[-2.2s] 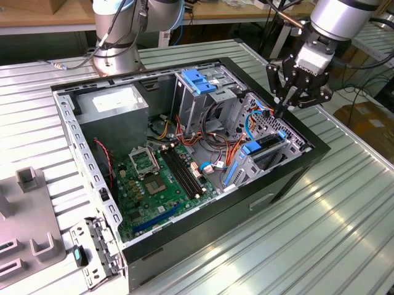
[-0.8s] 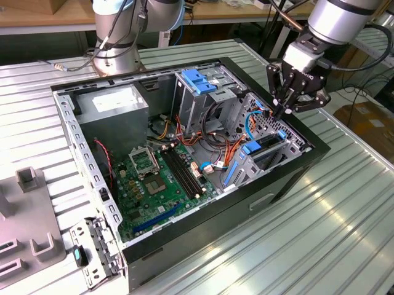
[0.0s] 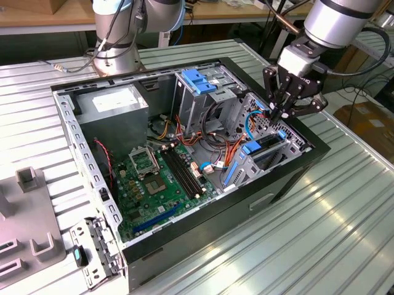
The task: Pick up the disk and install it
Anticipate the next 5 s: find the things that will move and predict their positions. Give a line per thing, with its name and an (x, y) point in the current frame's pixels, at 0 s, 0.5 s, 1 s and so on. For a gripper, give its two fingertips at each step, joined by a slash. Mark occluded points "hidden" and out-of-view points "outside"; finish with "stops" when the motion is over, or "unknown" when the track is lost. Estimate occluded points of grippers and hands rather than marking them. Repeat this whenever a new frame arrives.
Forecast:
multicolored power cable with black connector: (263, 118) (262, 119) (263, 121) (263, 122) (262, 123) stops
gripper: (274, 118)/(277, 120) (274, 119)/(276, 121) (274, 121)/(277, 123) (275, 124)/(277, 126) (275, 125)/(277, 127) (276, 128)/(278, 130) (275, 129)/(277, 131) stops

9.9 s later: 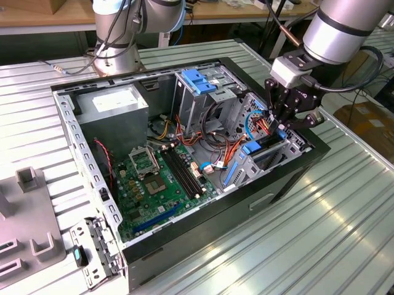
gripper: (273, 128)/(277, 133) (275, 130)/(275, 130) (274, 130)/(275, 130) (274, 130)/(275, 130) (274, 130)/(274, 130) (273, 131)/(273, 131) (274, 129)/(274, 129) (278, 120)/(278, 120) (275, 117)/(275, 117) (272, 107)/(272, 108) (269, 106)/(269, 106)

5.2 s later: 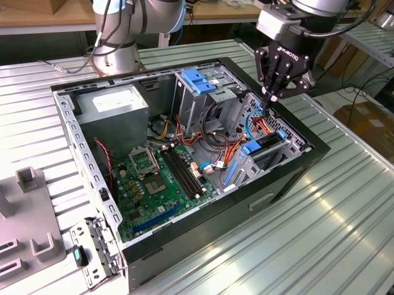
gripper: (268, 106)/(268, 106) (267, 107)/(269, 109) (267, 109)/(272, 113) (265, 110)/(270, 114) (264, 113)/(269, 117) (265, 115)/(267, 117) (265, 116)/(268, 117) (269, 122)/(272, 123) (268, 123)/(270, 125) (268, 125)/(270, 127) (268, 128)/(271, 130)

